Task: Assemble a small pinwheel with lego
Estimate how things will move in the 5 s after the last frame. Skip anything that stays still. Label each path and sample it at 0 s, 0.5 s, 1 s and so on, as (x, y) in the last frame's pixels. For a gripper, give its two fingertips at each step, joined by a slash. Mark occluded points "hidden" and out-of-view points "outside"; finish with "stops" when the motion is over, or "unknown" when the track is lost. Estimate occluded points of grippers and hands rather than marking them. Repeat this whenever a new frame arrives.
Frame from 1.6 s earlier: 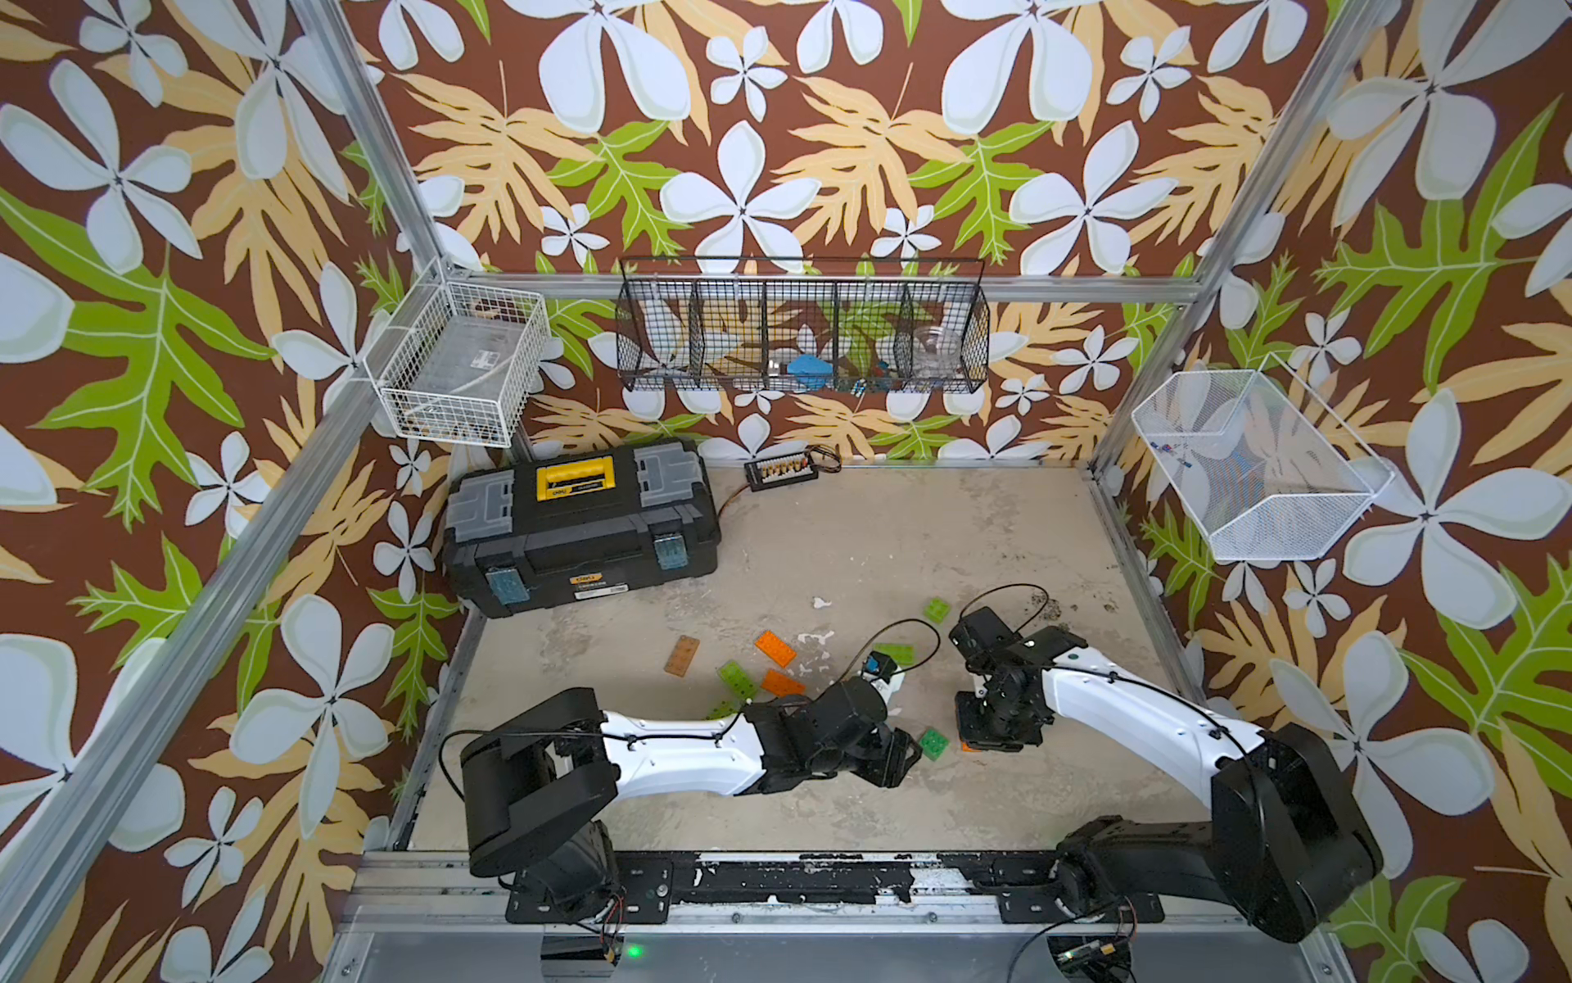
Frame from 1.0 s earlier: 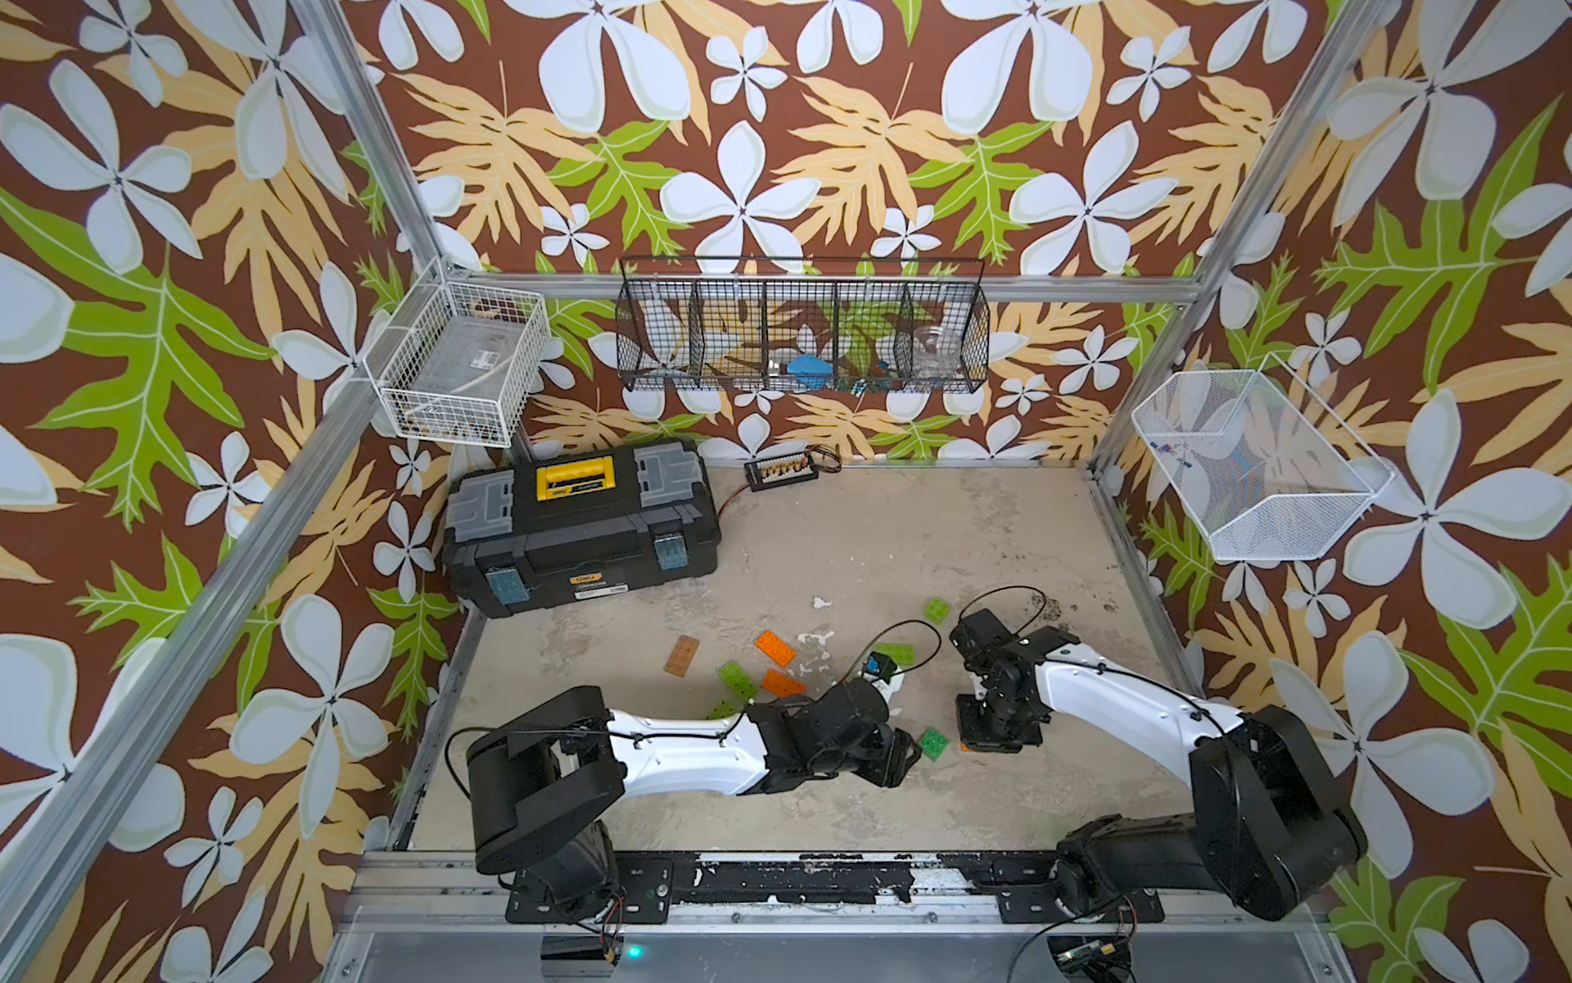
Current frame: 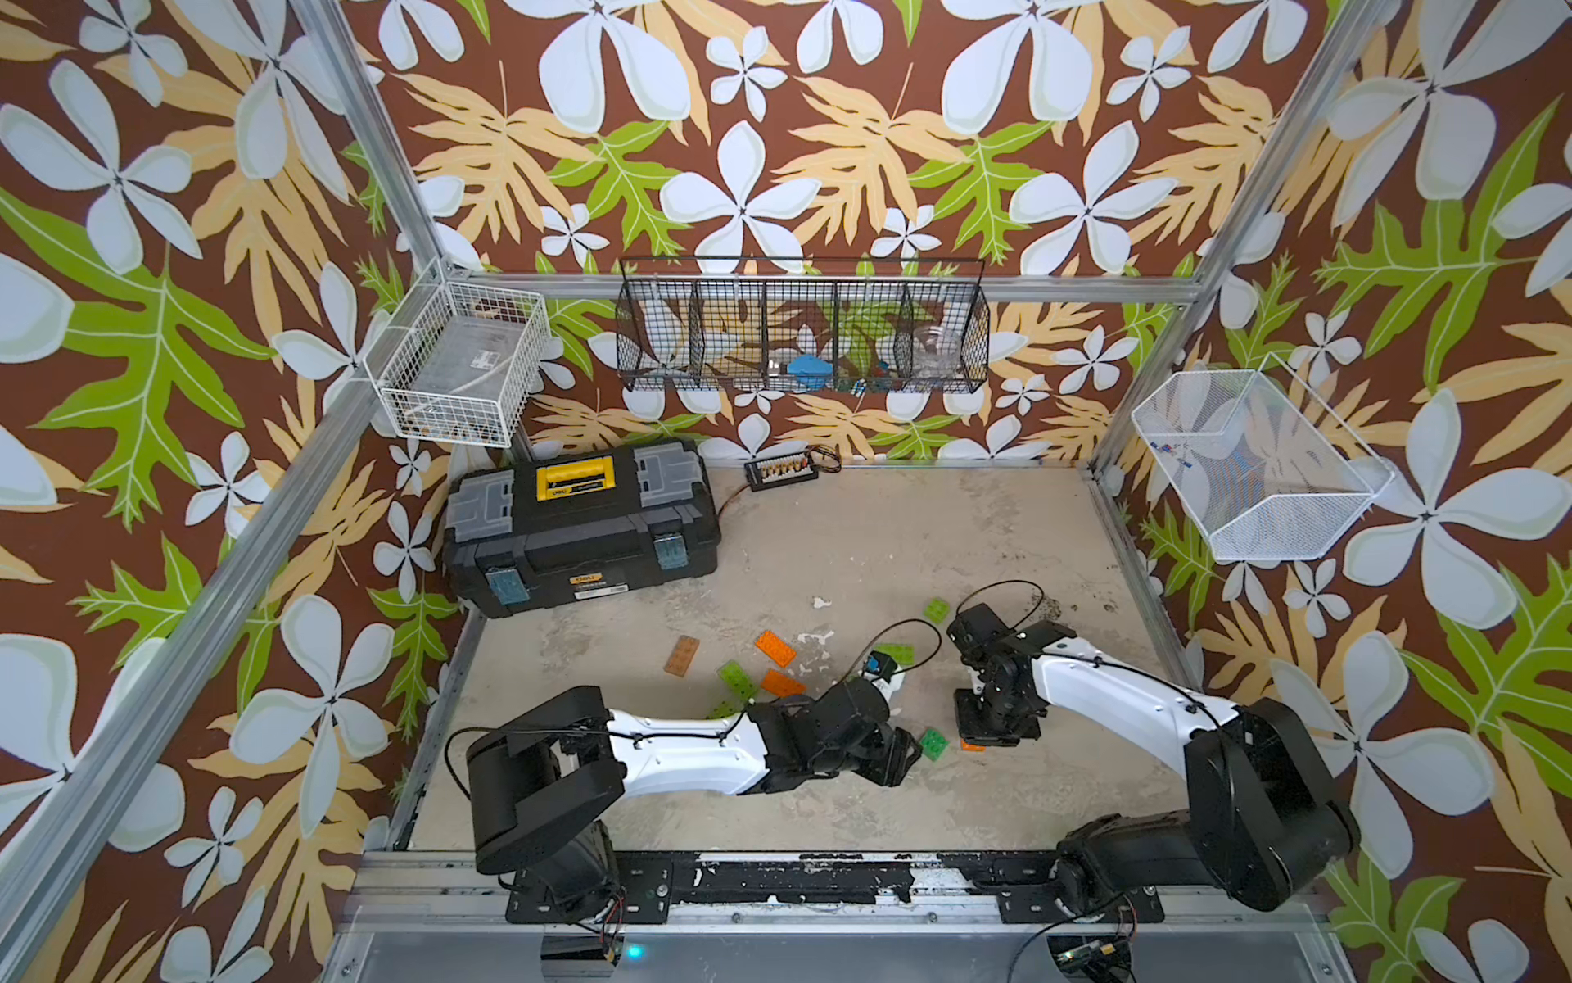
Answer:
short orange brick: (973, 742) hidden hidden hidden hidden hidden hidden hidden (833, 678) stops
robot's left gripper: (887, 737)/(920, 752) (889, 736)/(922, 751) (857, 708)/(891, 717) (747, 696)/(774, 688) (742, 702)/(768, 692) (743, 705)/(769, 695) (745, 705)/(771, 695) (749, 701)/(775, 692) (760, 699)/(787, 692) (823, 688)/(853, 688) (820, 692)/(850, 693)
robot's right gripper: (976, 741)/(984, 741) (978, 745)/(983, 745) (973, 708)/(977, 708) (864, 670)/(867, 669) (840, 687)/(843, 687) (842, 691)/(844, 690) (846, 690)/(849, 689) (843, 685)/(849, 684) (858, 679)/(865, 678) (904, 661)/(911, 660) (910, 648)/(919, 647)

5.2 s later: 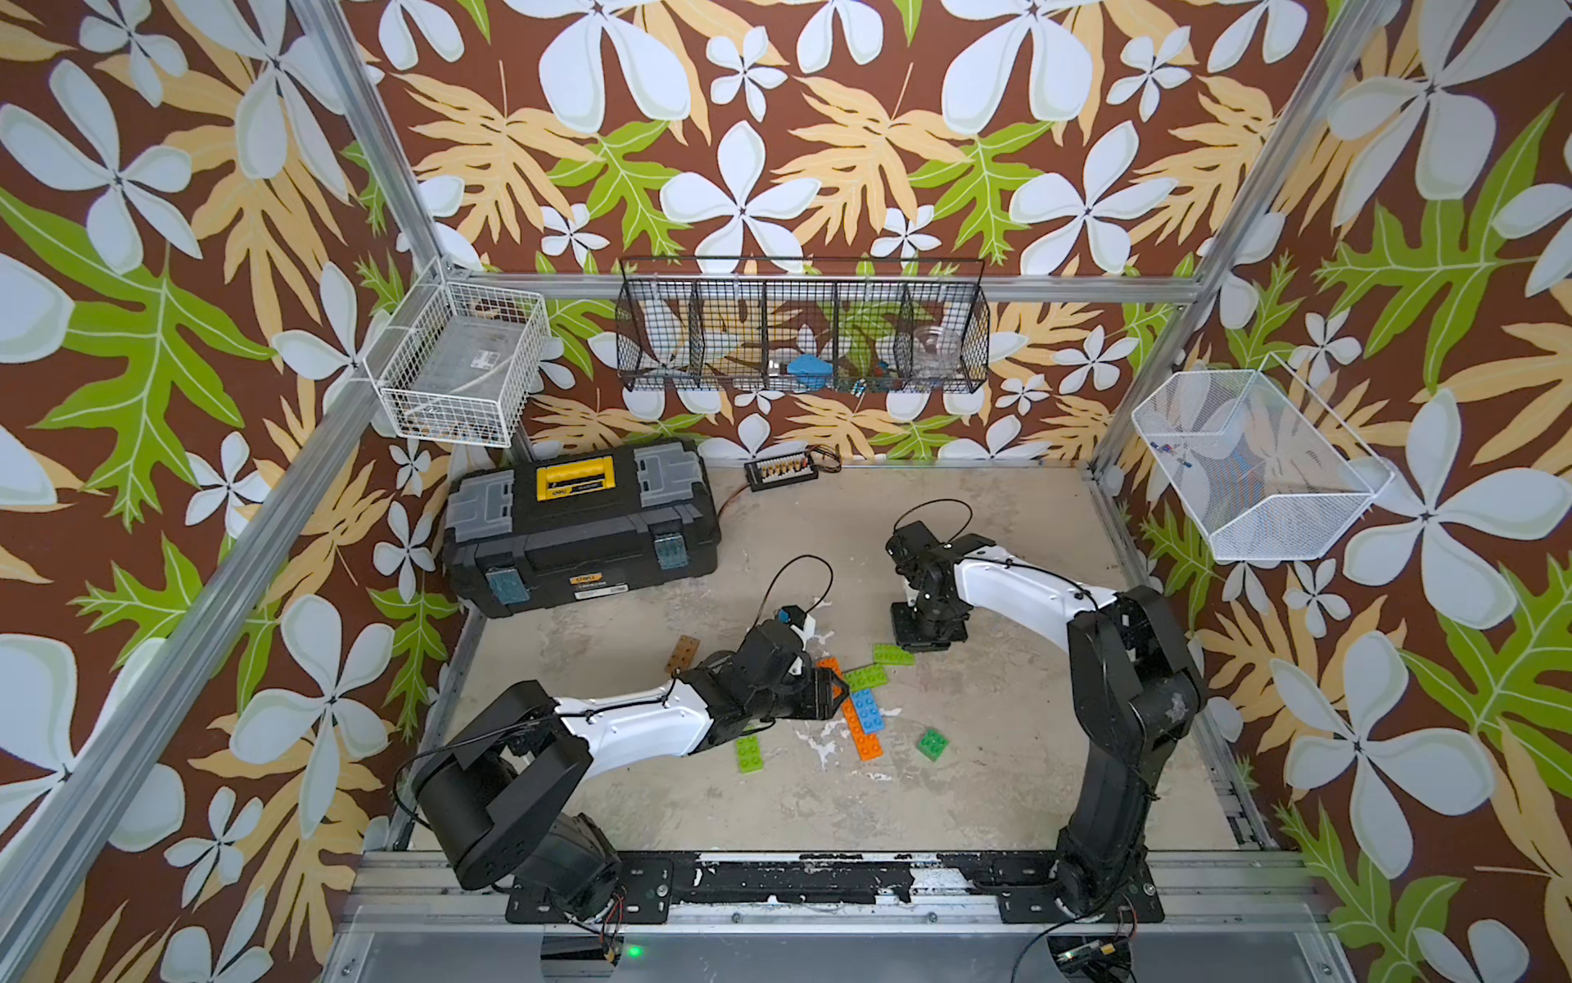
lime green brick: (894, 654) (894, 654) (894, 654) (894, 654) (896, 654) (905, 656) hidden (835, 715) stops
robot's left gripper: (818, 690)/(848, 691) (818, 691)/(848, 691) (816, 693)/(846, 693) (814, 695)/(844, 695) (813, 696)/(843, 697) (814, 694)/(844, 695) (781, 674)/(810, 671) (750, 697)/(779, 691) (766, 706)/(795, 702) stops
robot's right gripper: (910, 649)/(919, 649) (907, 654)/(915, 654) (908, 652)/(916, 652) (906, 657)/(914, 657) (912, 658)/(919, 657) (921, 655)/(925, 655) (907, 658)/(911, 657) (858, 705)/(862, 704) stops

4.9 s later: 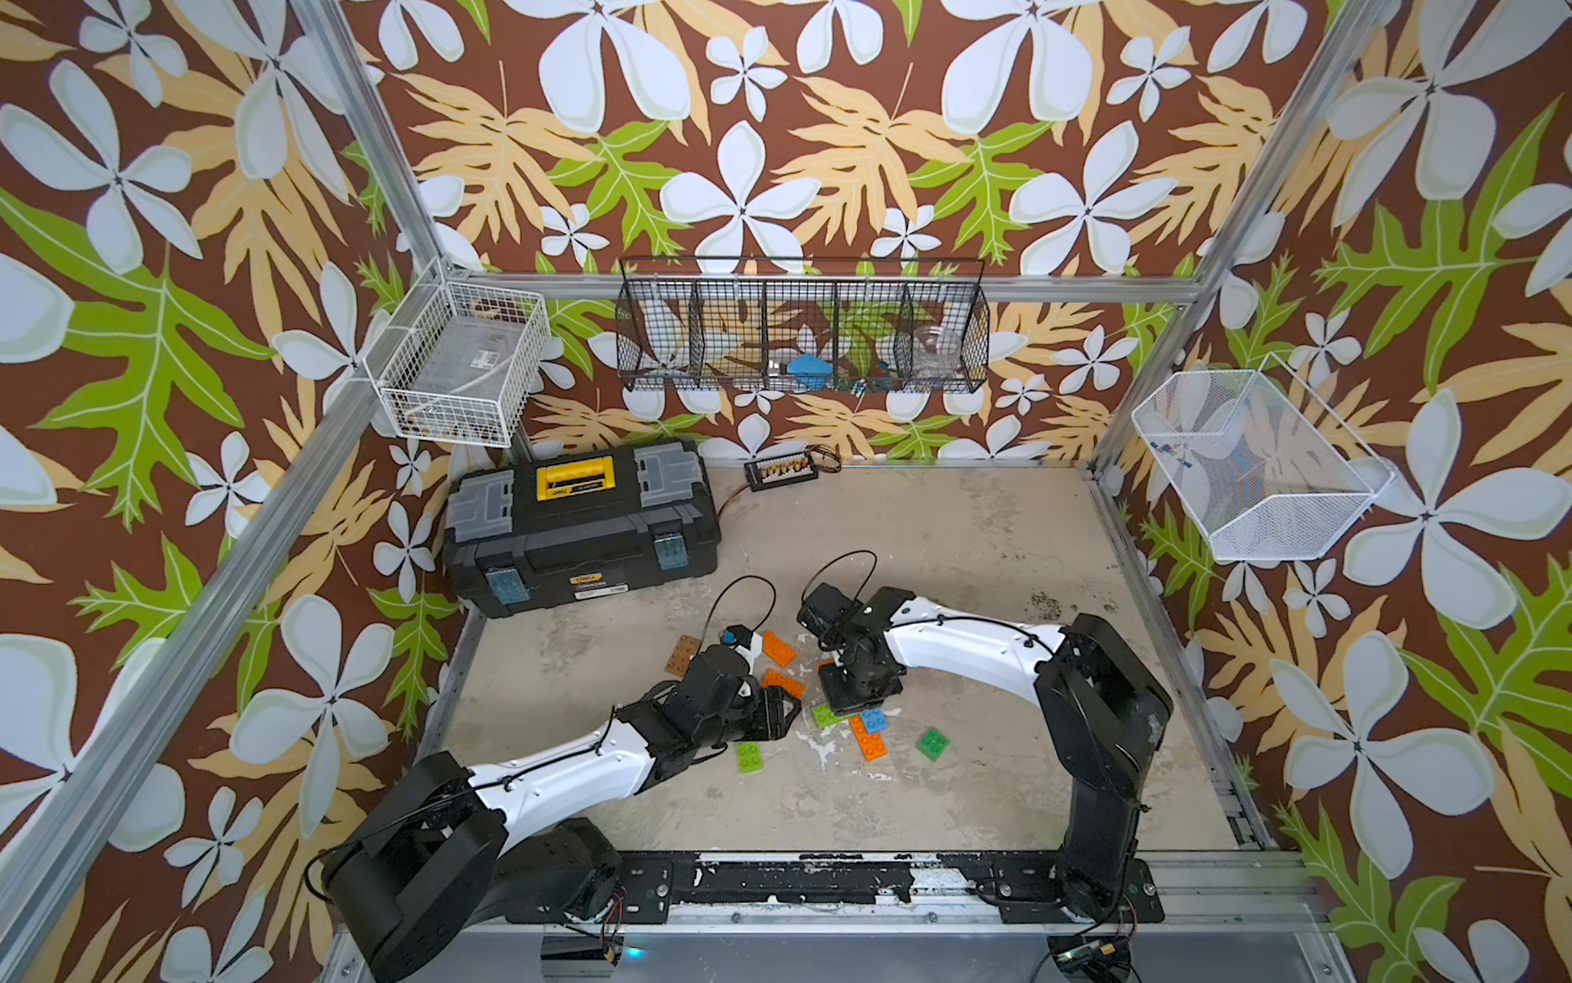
robot's left gripper: (770, 707)/(800, 706) (773, 703)/(803, 702) (809, 713)/(840, 719) (848, 742)/(879, 755) (844, 742)/(876, 755) (845, 742)/(877, 754) (846, 742)/(877, 755) (837, 723)/(868, 733) (769, 684)/(796, 679) stops
robot's right gripper: (850, 709)/(854, 708) (845, 697)/(853, 695) (899, 713)/(909, 712) (911, 736)/(951, 727) (914, 748)/(942, 741) (915, 746)/(938, 739) (922, 750)/(943, 742) (922, 725)/(940, 719) (865, 677)/(883, 672) (840, 686)/(857, 680) (839, 690)/(856, 683)

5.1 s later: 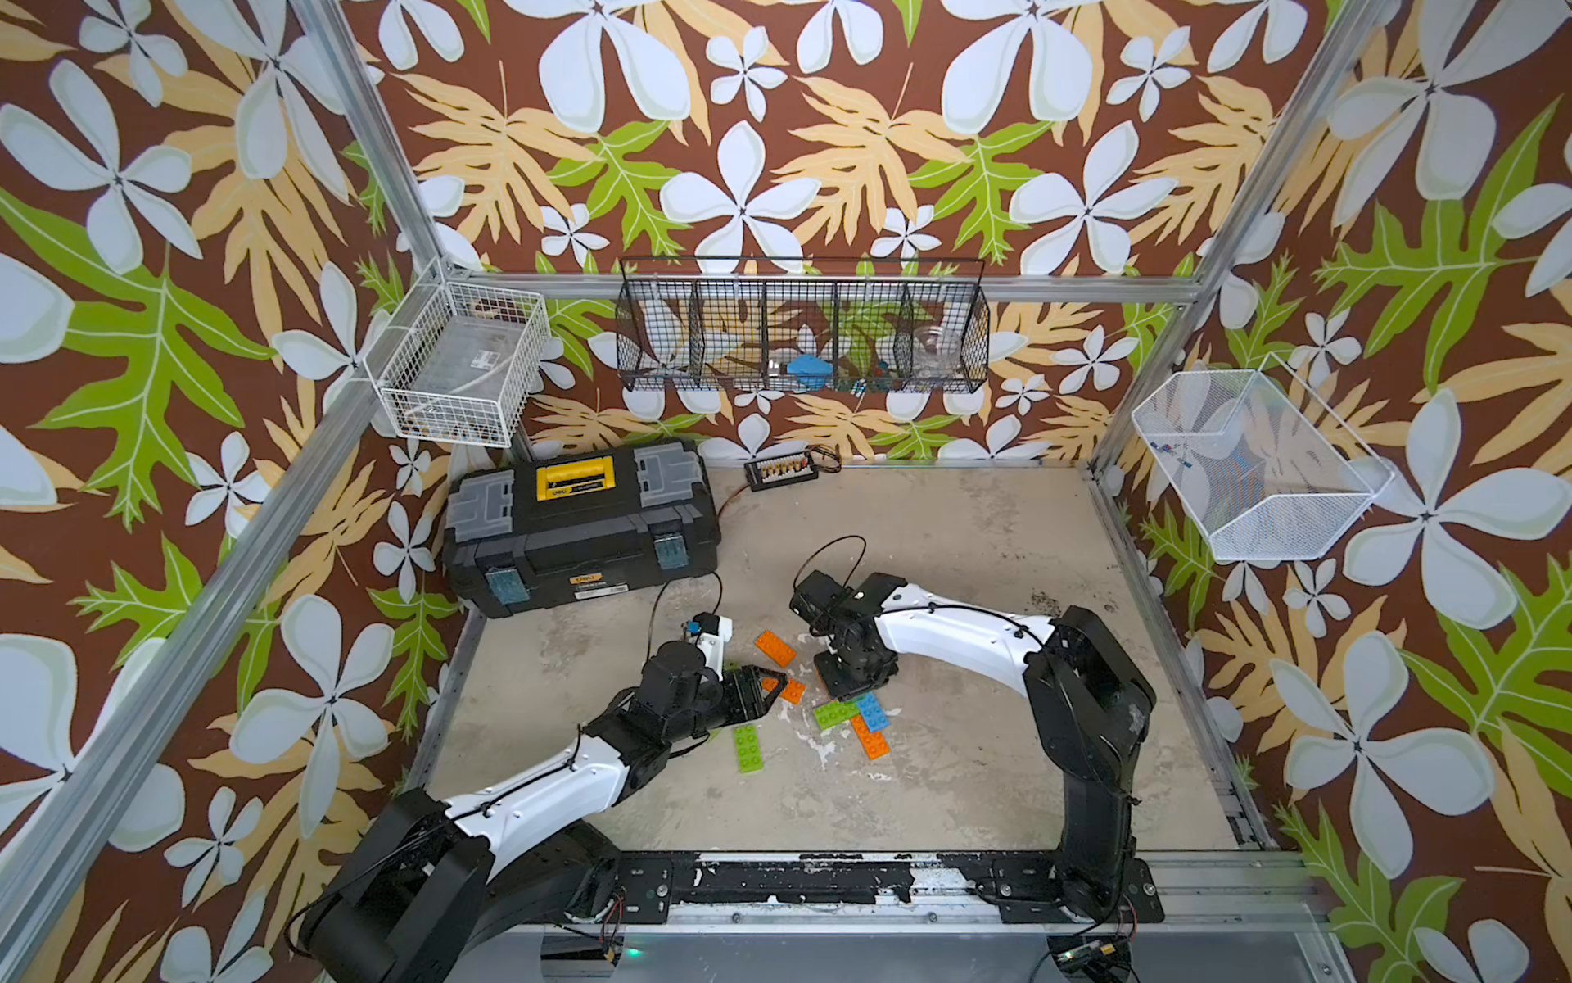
short orange brick: hidden hidden hidden hidden (867, 686) hidden hidden hidden (847, 560) stops
long orange brick: (860, 720) (860, 720) (866, 724) (893, 731) (897, 731) (897, 727) (887, 687) (873, 615) (869, 595) stops
blue brick: (869, 708) (871, 711) (876, 713) (902, 719) (906, 718) (906, 716) (897, 679) (883, 607) (879, 587) stops
lime green brick: (835, 710) (835, 714) (839, 715) (866, 717) (869, 718) (869, 715) (861, 674) (851, 603) (847, 585) stops
robot's left gripper: (761, 685)/(785, 678) (760, 688)/(784, 682) (764, 680)/(789, 675) (793, 694)/(821, 693) (796, 695)/(823, 694) (799, 700)/(827, 699) (798, 684)/(827, 684) (787, 681)/(818, 681) (757, 668)/(800, 666) (689, 703)/(736, 695) (701, 715)/(739, 712)
robot's right gripper: (840, 694)/(857, 688) (843, 699)/(860, 692) (843, 696)/(860, 689) (880, 702)/(898, 697) (881, 703)/(902, 697) (883, 706)/(900, 701) (872, 663)/(888, 660) (864, 579)/(879, 578) (853, 548)/(877, 547) (893, 607)/(917, 606) (911, 640)/(933, 638)

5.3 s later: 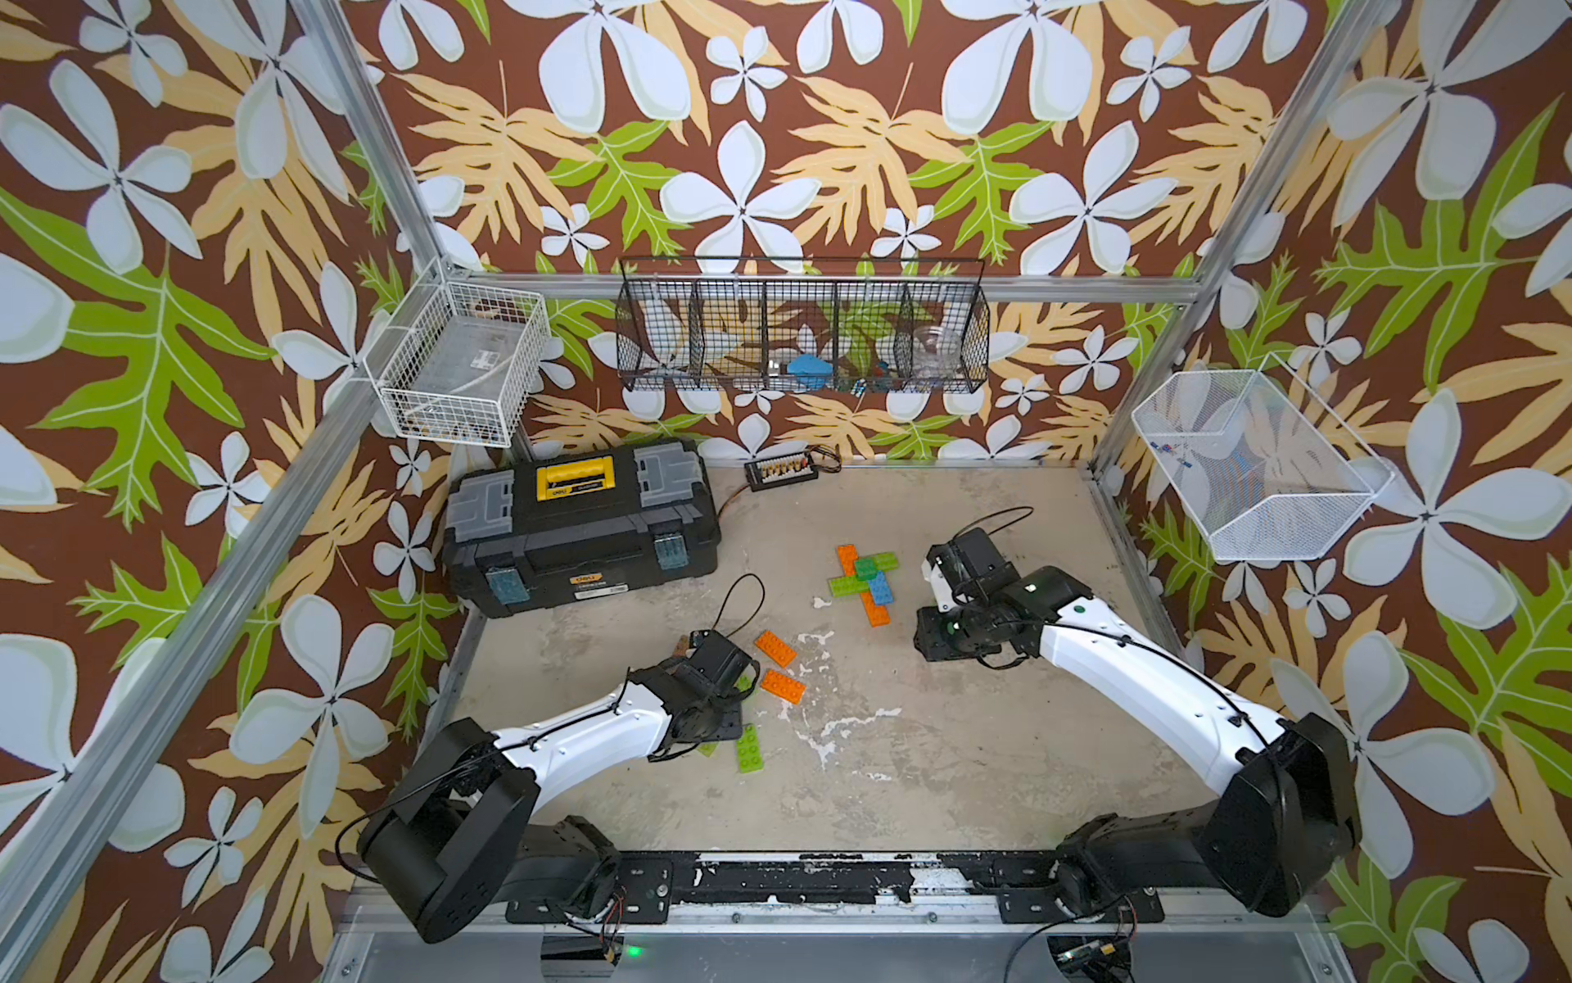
lime green brick: (747, 750) (764, 772) (767, 773) (770, 775) (774, 777) hidden hidden (779, 774) hidden (871, 755) (869, 739)
lime green brick: (717, 735) (781, 772) hidden hidden hidden hidden hidden hidden hidden hidden (867, 754)
robot's left gripper: (706, 724)/(735, 721) (760, 742)/(787, 737) (802, 730)/(838, 723) (713, 653)/(757, 633) (655, 640)/(694, 611) (648, 642)/(687, 614) (647, 646)/(686, 618) (649, 650)/(688, 622) (738, 690)/(782, 677) (748, 700)/(792, 687) (778, 706)/(824, 702)
robot's right gripper: (916, 643)/(936, 642) (920, 647)/(940, 646) (932, 657)/(957, 655) (826, 715)/(865, 682) (782, 791)/(803, 732) (780, 810)/(795, 744) (781, 806)/(793, 747) (788, 788)/(801, 755) (858, 760)/(891, 746) (851, 750)/(901, 737) (861, 782)/(904, 772)

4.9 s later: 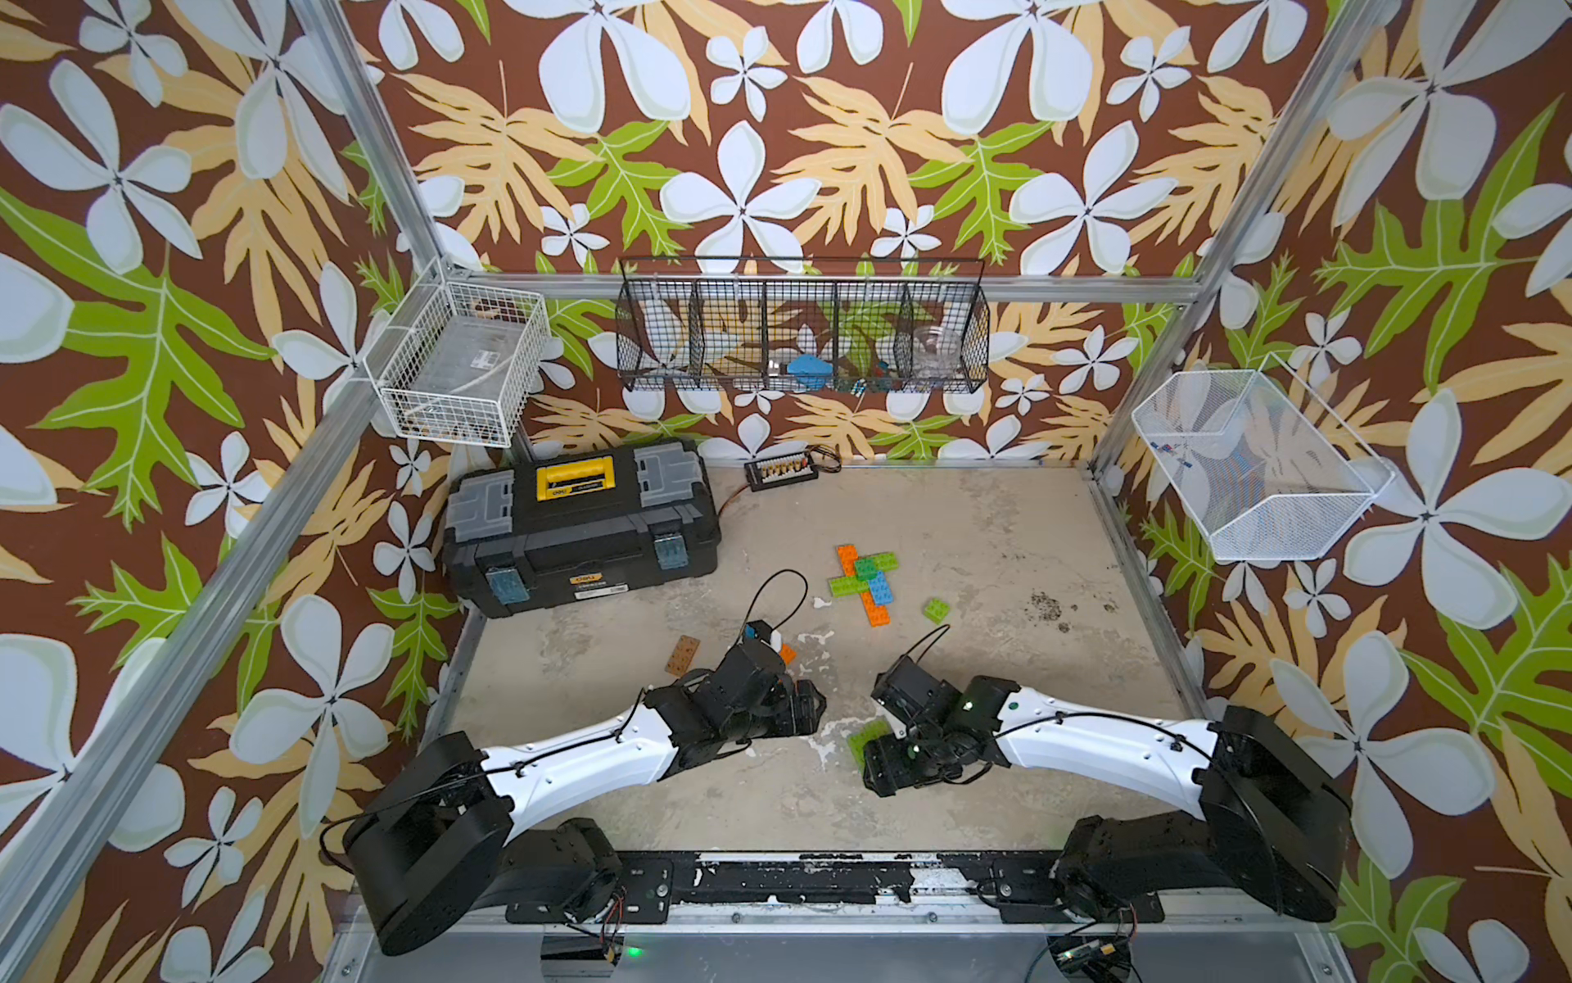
robot's left gripper: (779, 708)/(825, 704) (770, 704)/(815, 698) (736, 695)/(777, 682) (745, 709)/(787, 698) (761, 701)/(803, 692) stops
robot's right gripper: (867, 783)/(909, 773) (843, 759)/(882, 748) (849, 766)/(877, 752) (892, 790)/(908, 782) (896, 786)/(912, 779) (891, 774)/(907, 766) stops

